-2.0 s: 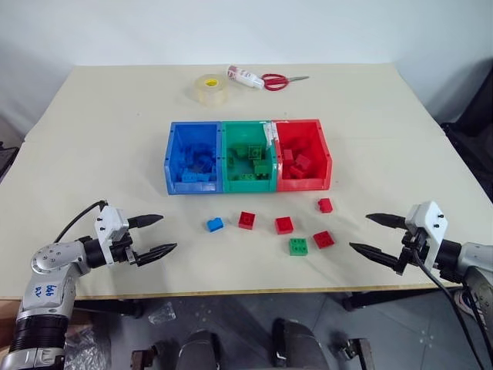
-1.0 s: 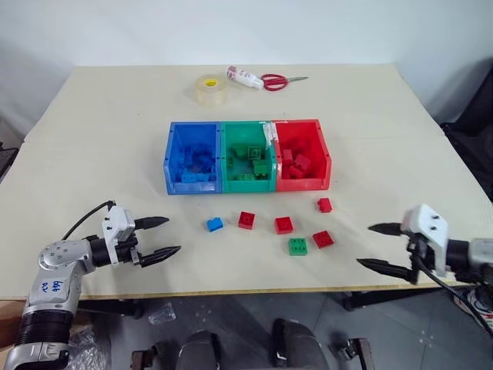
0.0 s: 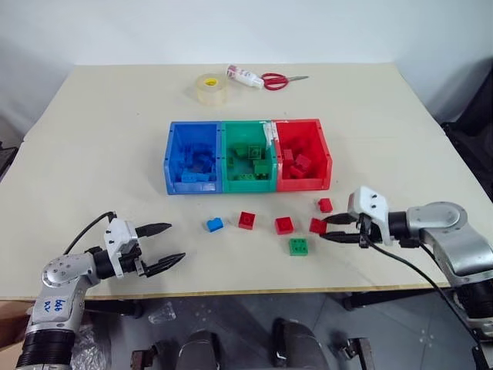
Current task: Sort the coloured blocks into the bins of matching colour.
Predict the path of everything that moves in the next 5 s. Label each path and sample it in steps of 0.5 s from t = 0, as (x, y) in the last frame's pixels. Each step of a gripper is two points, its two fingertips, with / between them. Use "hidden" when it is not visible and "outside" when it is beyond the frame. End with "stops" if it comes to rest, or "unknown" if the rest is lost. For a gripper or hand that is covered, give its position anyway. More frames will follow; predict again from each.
red square block: (318, 226) (303, 141) (300, 145) stops
small red block: (324, 205) (324, 205) (324, 205) (324, 205) (324, 205) (320, 201) (324, 166) (295, 146) stops
left gripper: (172, 225)/(186, 254) (176, 214)/(190, 244) (179, 216)/(190, 247) (183, 220)/(190, 257) (184, 218)/(191, 254) (183, 222)/(193, 257) (187, 218)/(196, 254) stops
right gripper: (323, 220)/(319, 235) (311, 134)/(303, 150) (326, 154)/(311, 184) (374, 224)/(360, 253) (339, 190)/(321, 214) (324, 200)/(317, 209) (329, 163)/(320, 173) (316, 131)/(300, 150) (337, 182)/(323, 213) (344, 221)/(338, 256) (293, 226)/(293, 257)

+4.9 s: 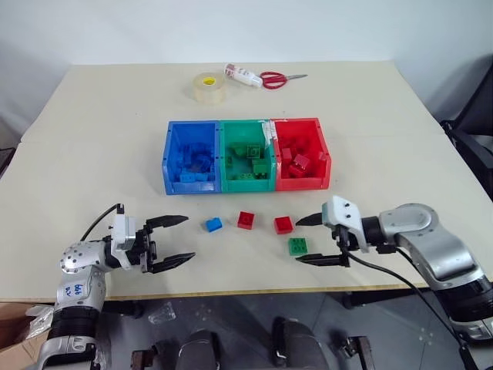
green block: (297, 247) (297, 241) (260, 149) (229, 157) (233, 157) stops
red square block: (283, 225) (277, 224) (277, 224) (277, 224) (277, 224) (277, 224) (281, 210) (291, 173) (303, 126) (294, 135) (288, 141)
left gripper: (189, 218)/(196, 254) (186, 220)/(196, 255) (190, 217)/(199, 252) (190, 219)/(198, 257) (188, 213)/(193, 252) (190, 208)/(196, 247) (192, 211)/(198, 249) stops
right gripper: (295, 224)/(295, 259) (284, 234)/(286, 251) (257, 138)/(246, 156) (246, 129)/(233, 159) (324, 190)/(314, 223) (315, 203)/(305, 234) (294, 190)/(283, 218) (296, 159)/(283, 180) (302, 116)/(286, 132) (312, 163)/(299, 187) (342, 208)/(333, 240)

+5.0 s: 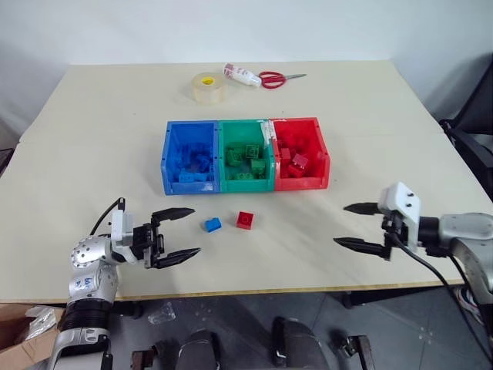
red square block: (245, 220) (245, 220) (248, 216) (268, 186) (288, 156) (297, 142) (297, 142) (301, 142) stops
small blue block: (213, 224) (213, 224) (213, 224) (213, 224) (213, 224) (213, 224) (213, 224) (213, 224) (213, 224) (208, 201) (199, 157)
left gripper: (195, 210)/(201, 249) (193, 212)/(199, 251) (192, 218)/(198, 256) (195, 214)/(202, 252) (198, 210)/(205, 248) (190, 212)/(199, 249) (159, 227)/(173, 261) (157, 224)/(174, 256) (202, 212)/(212, 240) (213, 193)/(220, 212) (201, 150)/(213, 163)
right gripper: (343, 208)/(334, 240) (324, 210)/(316, 244) (256, 193)/(249, 223) (277, 160)/(264, 188) (298, 128)/(279, 153) (311, 130)/(291, 158) (316, 180)/(309, 211) (313, 189)/(309, 223) (319, 194)/(311, 228) (324, 193)/(313, 227) (323, 187)/(312, 221)

